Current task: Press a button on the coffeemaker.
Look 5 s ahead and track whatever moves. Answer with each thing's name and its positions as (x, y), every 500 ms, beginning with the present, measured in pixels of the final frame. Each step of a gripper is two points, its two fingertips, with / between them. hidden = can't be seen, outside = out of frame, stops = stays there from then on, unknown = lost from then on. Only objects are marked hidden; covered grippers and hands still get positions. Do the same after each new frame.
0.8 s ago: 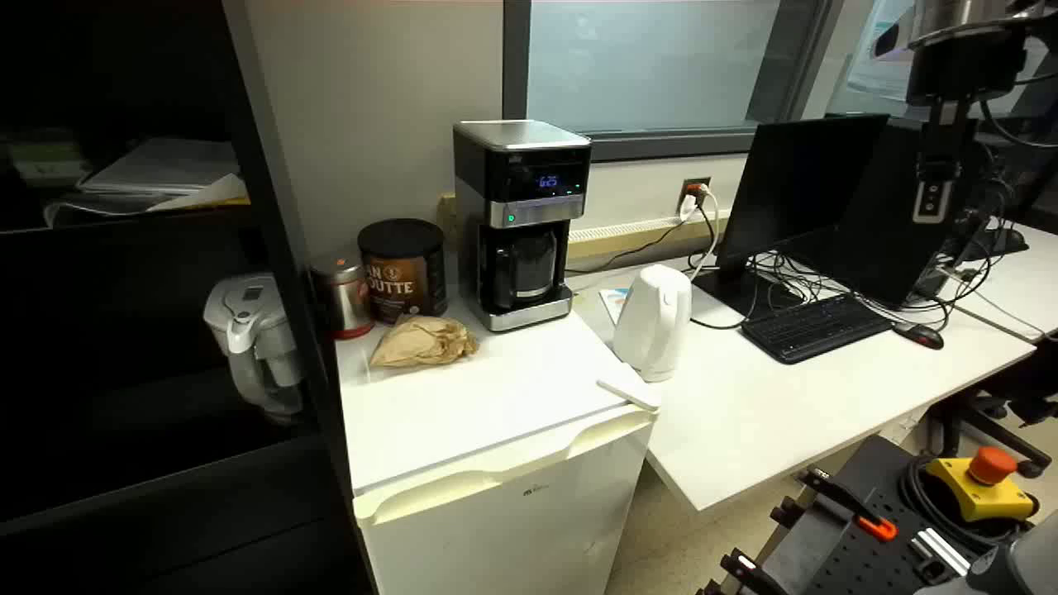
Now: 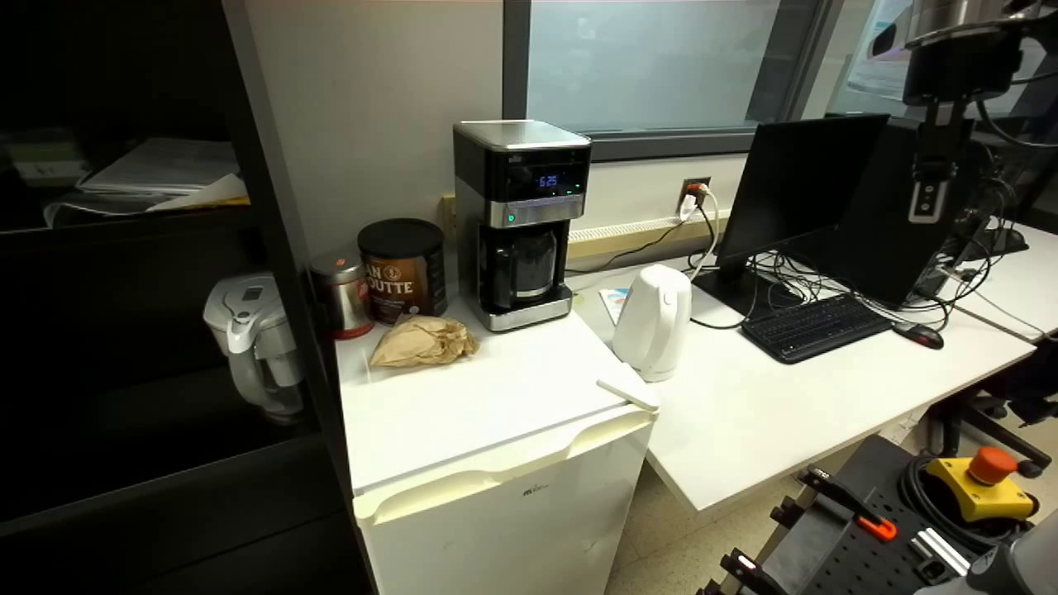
gripper: (929, 216)/(921, 223) (855, 208)/(843, 224) (764, 203)/(752, 234) (696, 190)/(682, 233) (664, 187)/(653, 215) (629, 185)/(629, 186) (605, 188)/(604, 190) (594, 196)/(593, 197) (584, 195)/(582, 196) (574, 198)/(573, 200) (571, 205)/(569, 206)

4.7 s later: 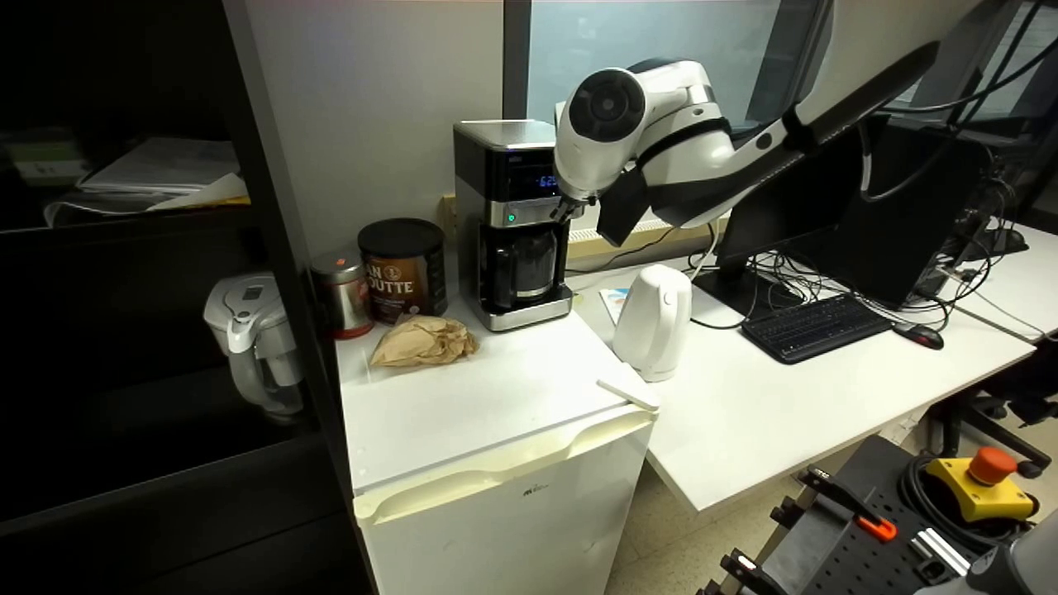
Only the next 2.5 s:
gripper: (572, 202)/(571, 204) (571, 204)/(569, 206) (571, 203)/(570, 205) (571, 203)/(570, 205) (581, 205)/(580, 207) (600, 206)/(598, 208)

